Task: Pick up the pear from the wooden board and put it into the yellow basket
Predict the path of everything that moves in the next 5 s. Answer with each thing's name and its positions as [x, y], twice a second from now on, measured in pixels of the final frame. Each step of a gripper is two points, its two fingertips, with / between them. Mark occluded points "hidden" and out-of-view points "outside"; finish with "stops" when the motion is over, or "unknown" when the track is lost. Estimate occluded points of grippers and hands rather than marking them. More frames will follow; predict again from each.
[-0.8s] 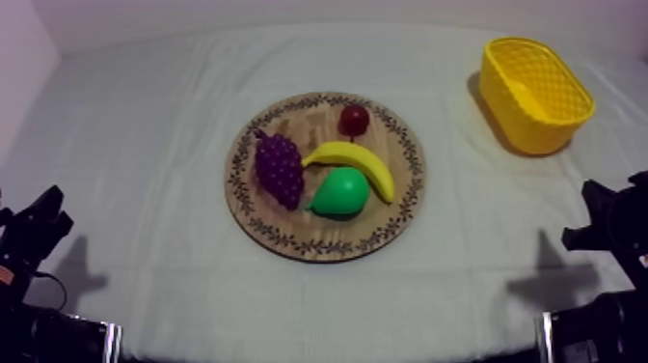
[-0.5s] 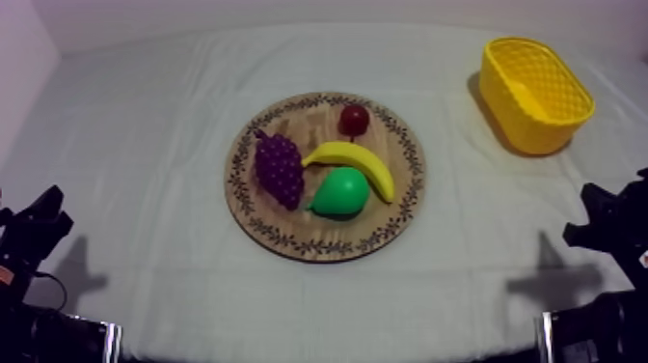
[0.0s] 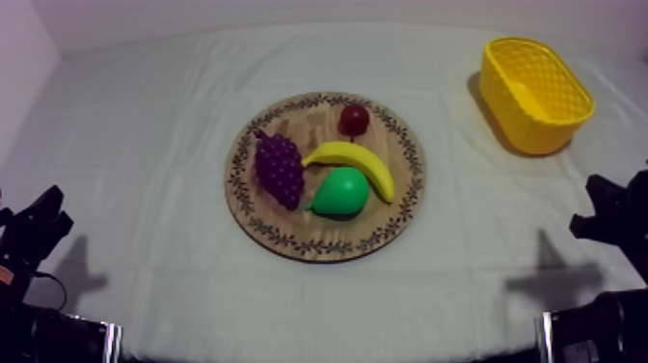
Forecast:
green pear: [340, 193] [340, 193] [340, 193] [340, 193] [340, 193] [340, 193] [340, 193] [340, 190] [353, 159] [410, 67] [468, 83]
robot's right gripper: [595, 179]/[595, 179] [612, 94]/[613, 94] [573, 22]/[574, 21] [475, 78]/[476, 76] [418, 141]/[435, 86] [386, 166]/[400, 104] [350, 200]/[362, 143] [345, 212]/[358, 161] [357, 186]/[367, 147] [430, 62]/[452, 33] [519, 29]/[551, 20]

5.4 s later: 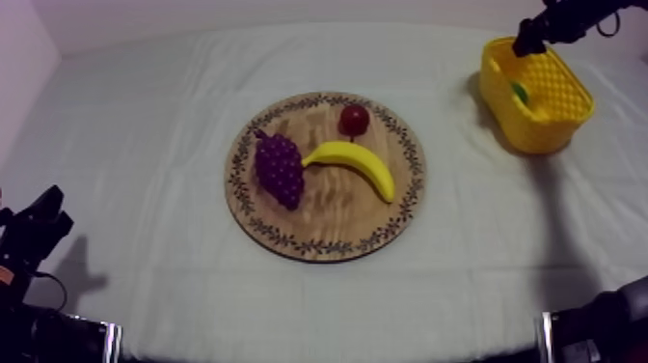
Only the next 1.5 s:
robot's right gripper: [513, 52]/[556, 45] [542, 46]/[579, 44] [589, 88]/[596, 88] [584, 177]/[584, 177]

